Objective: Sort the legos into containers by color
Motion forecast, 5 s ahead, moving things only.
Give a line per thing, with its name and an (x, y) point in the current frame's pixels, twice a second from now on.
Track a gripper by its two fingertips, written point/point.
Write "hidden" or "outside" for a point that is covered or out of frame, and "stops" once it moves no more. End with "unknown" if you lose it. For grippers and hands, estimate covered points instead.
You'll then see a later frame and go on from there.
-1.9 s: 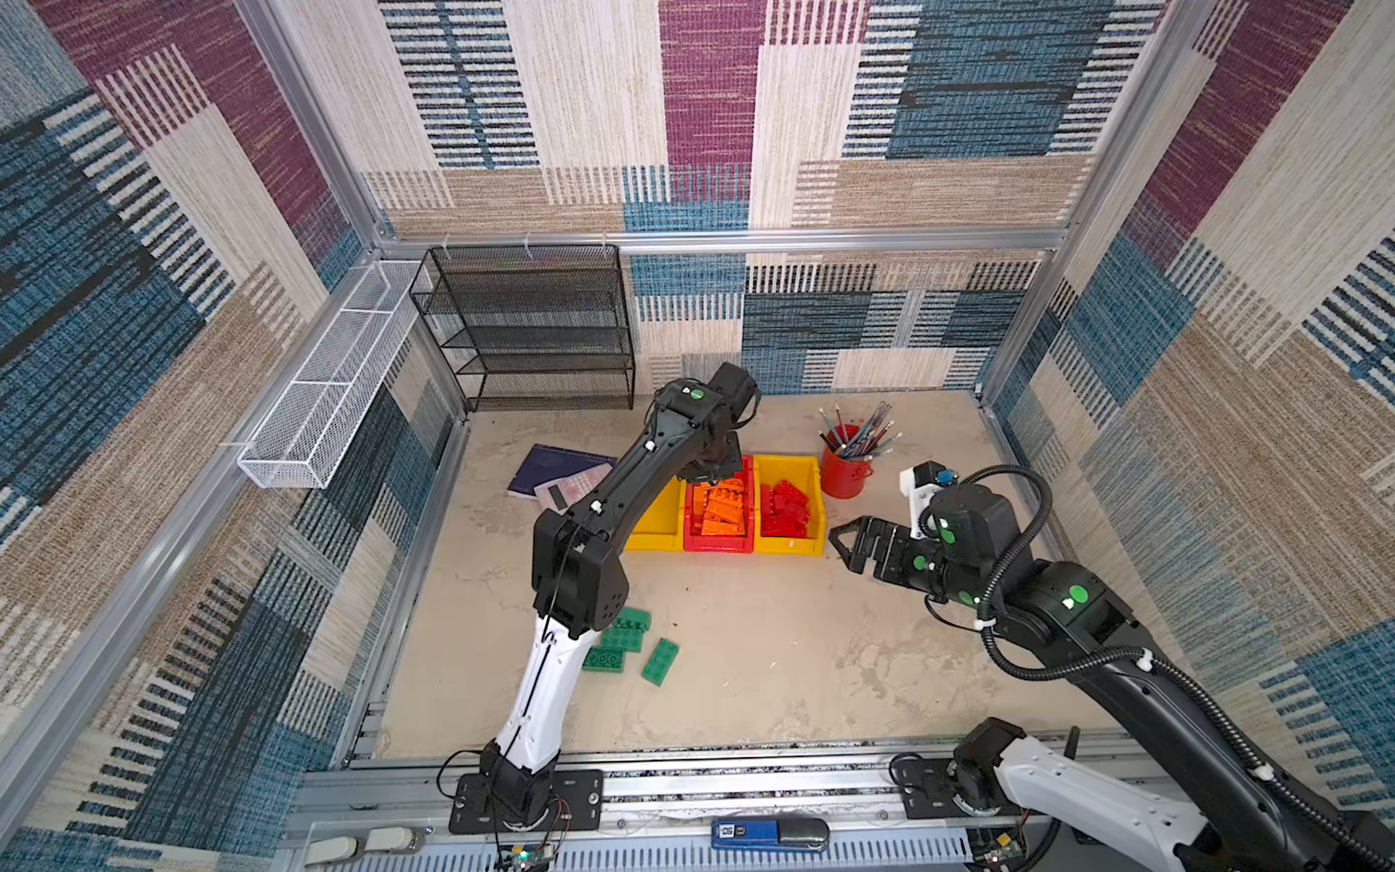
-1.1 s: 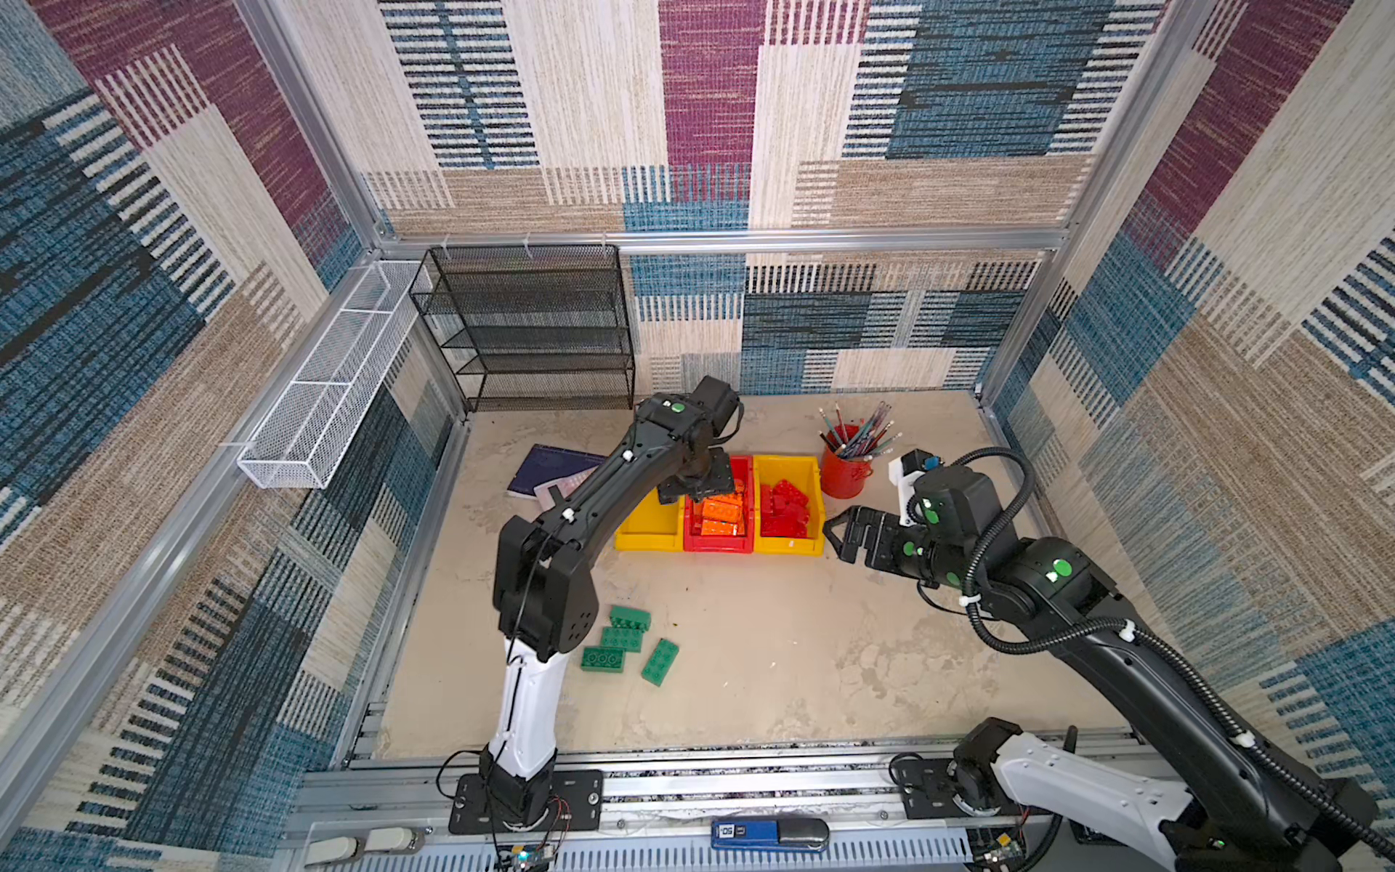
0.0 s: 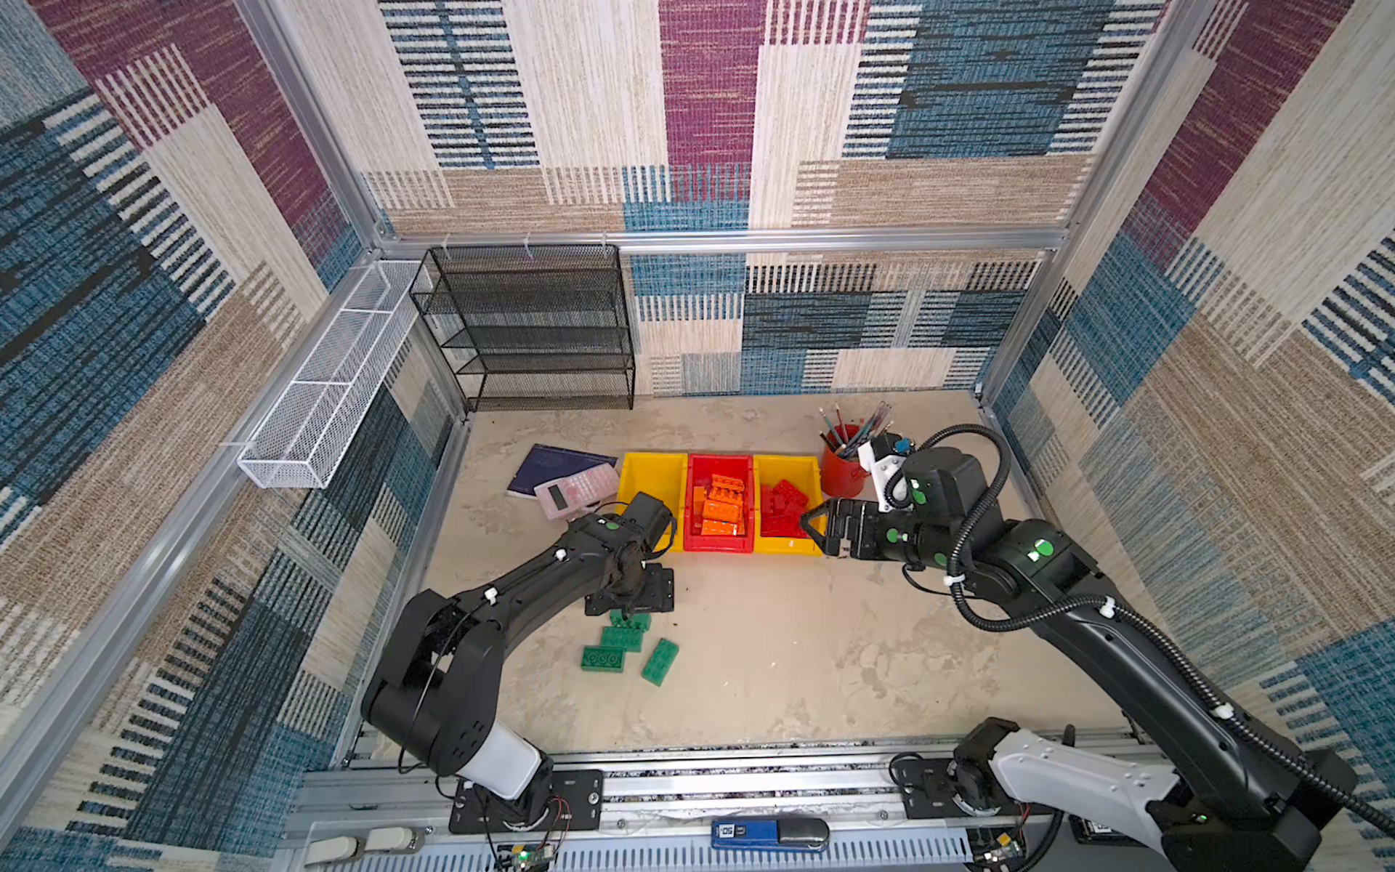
green lego brick: (632, 619) (632, 619) (635, 616) (641, 582) (650, 515) (655, 490) stops
left gripper: (626, 623)/(632, 597) (628, 630)/(634, 606) (632, 626)/(637, 605) (639, 591)/(643, 572) (648, 523)/(652, 504) (651, 489)/(656, 468) (629, 531)/(636, 503) (586, 637)/(595, 607) (601, 658)/(610, 629) (615, 652)/(621, 626) (619, 638)/(625, 614)

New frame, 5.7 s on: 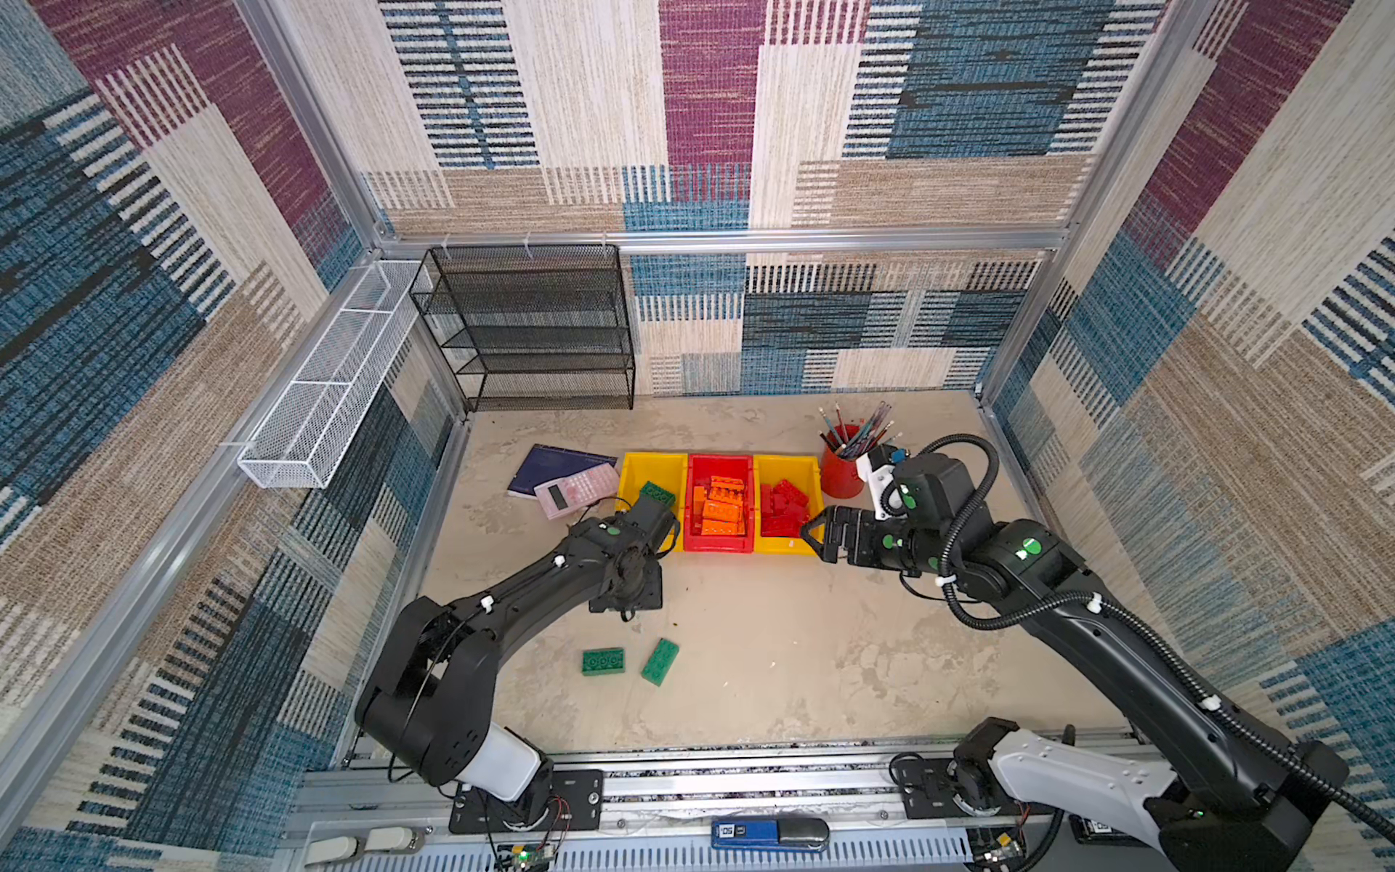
green lego brick: (660, 661) (660, 661) (660, 661) (660, 661) (660, 661) (660, 661) (658, 618) (654, 547) (647, 508) (639, 517) (639, 517)
left gripper: (626, 619)/(630, 597) (636, 530)/(641, 510) (644, 485)/(650, 462) (623, 583)/(631, 557) (626, 659)/(646, 636) (644, 677)/(667, 654) (646, 631)/(667, 612) (644, 557)/(664, 542) (643, 504)/(662, 489) (632, 510)/(649, 489) (585, 613)/(600, 586)
right gripper: (800, 528)/(817, 549) (811, 523)/(827, 546) (817, 514)/(830, 538) (805, 531)/(820, 554) (800, 538)/(819, 560) (808, 541)/(828, 562) (810, 535)/(828, 557) (808, 525)/(824, 547) (805, 512)/(820, 534) (797, 501)/(811, 523) (777, 511)/(795, 533)

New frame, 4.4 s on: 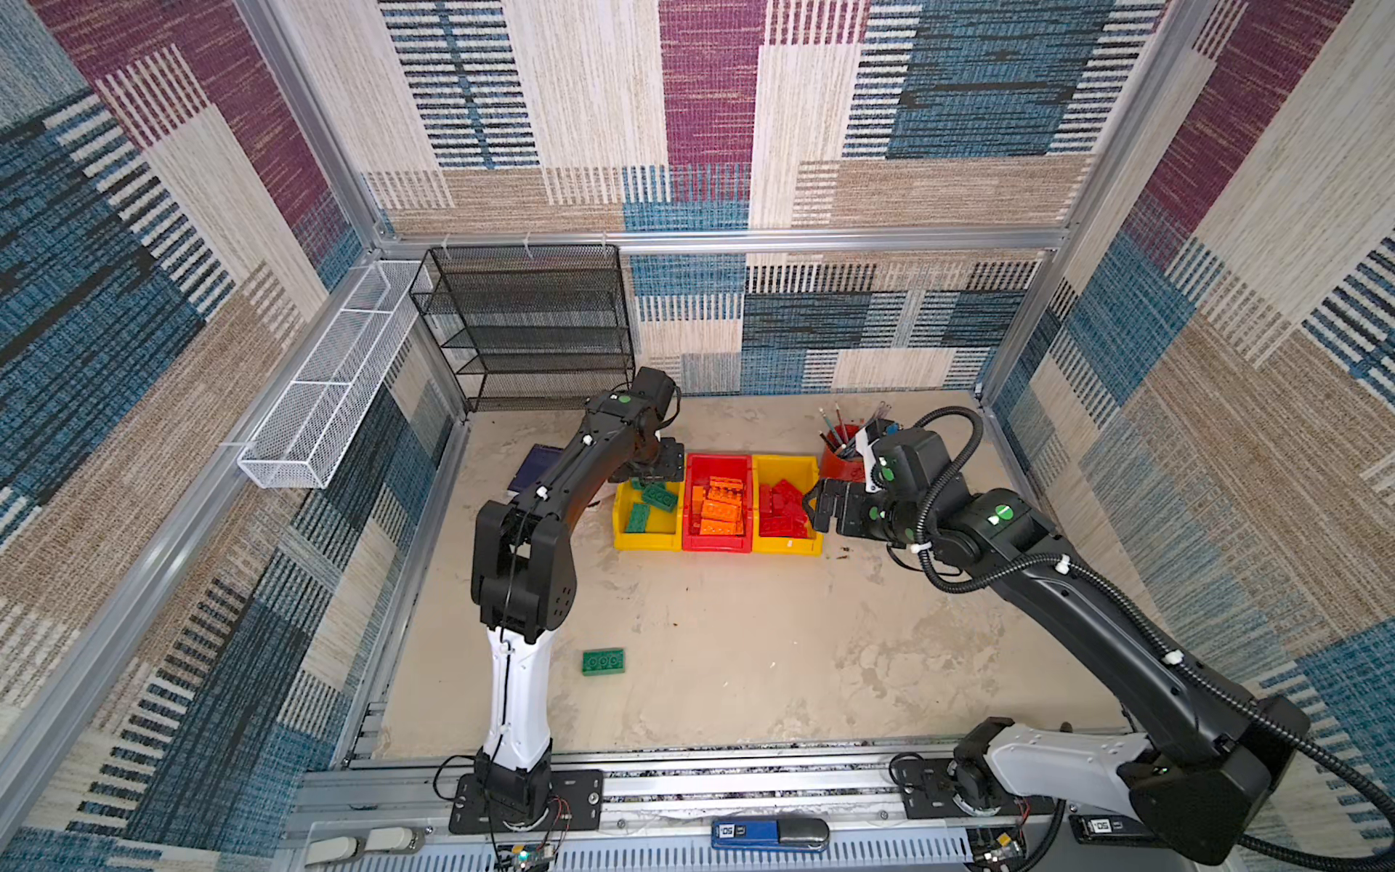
green lego brick: (602, 661) (602, 661) (602, 661) (602, 661) (605, 654) (632, 553) (654, 494) stops
left gripper: (643, 488)/(660, 469) (586, 597)/(602, 571) (578, 675)/(591, 645) (592, 678)/(601, 648) (598, 668)/(605, 642) (627, 564)/(632, 543) (646, 489)/(652, 468) (624, 480)/(635, 457) (553, 540)/(591, 528) (469, 573)/(563, 556) (481, 563)/(566, 548)
right gripper: (802, 499)/(815, 521) (776, 508)/(793, 530) (782, 522)/(802, 544) (797, 535)/(816, 557) (805, 538)/(824, 560) (810, 532)/(828, 555) (820, 525)/(835, 549) (816, 515)/(829, 539) (813, 502)/(826, 526) (837, 500)/(844, 527) (902, 516)/(891, 556)

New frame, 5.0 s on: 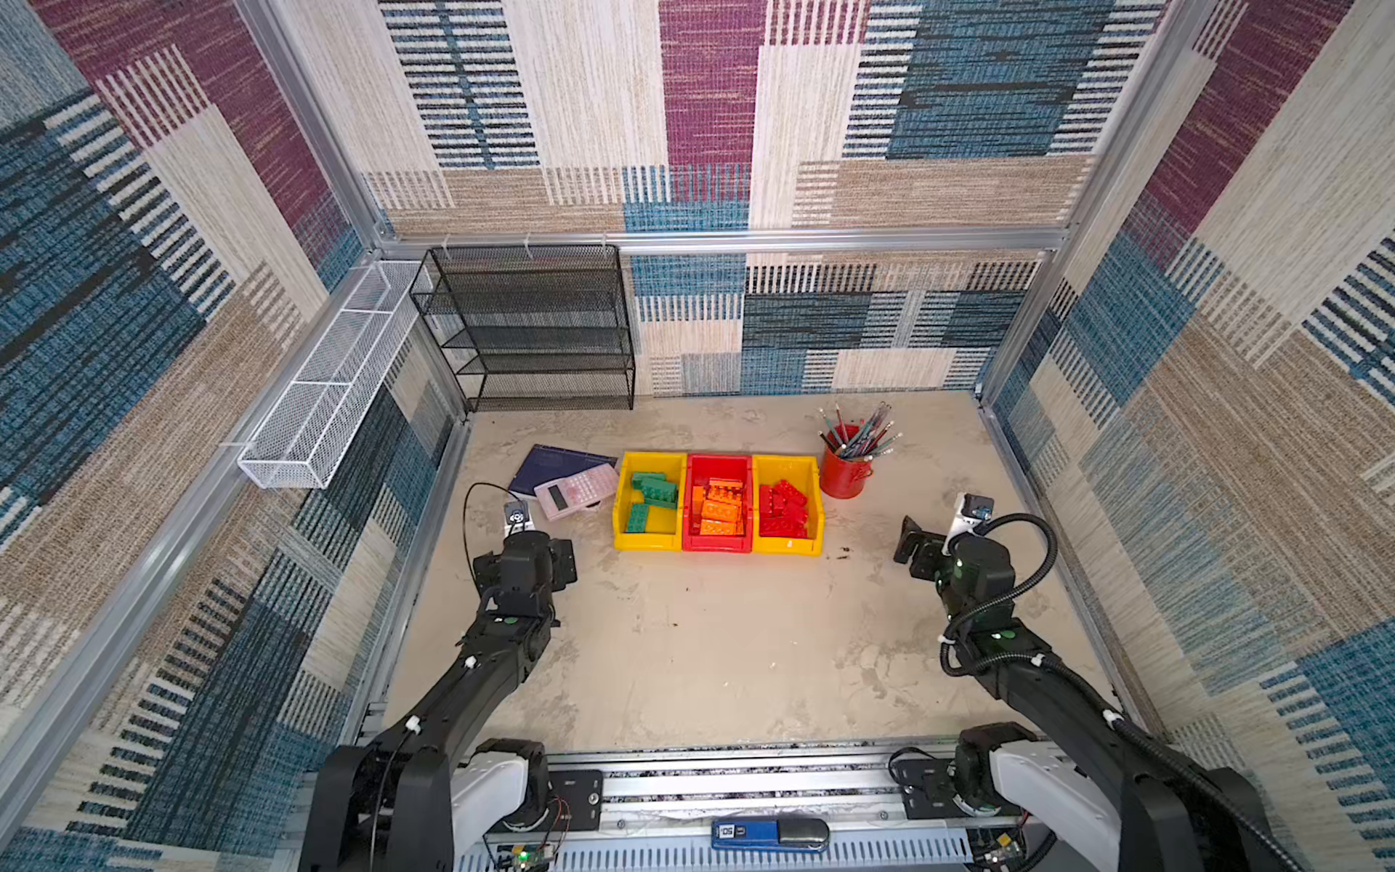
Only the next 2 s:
left gripper: (482, 562)/(567, 547) (498, 545)/(576, 527) (505, 537)/(577, 522) stops

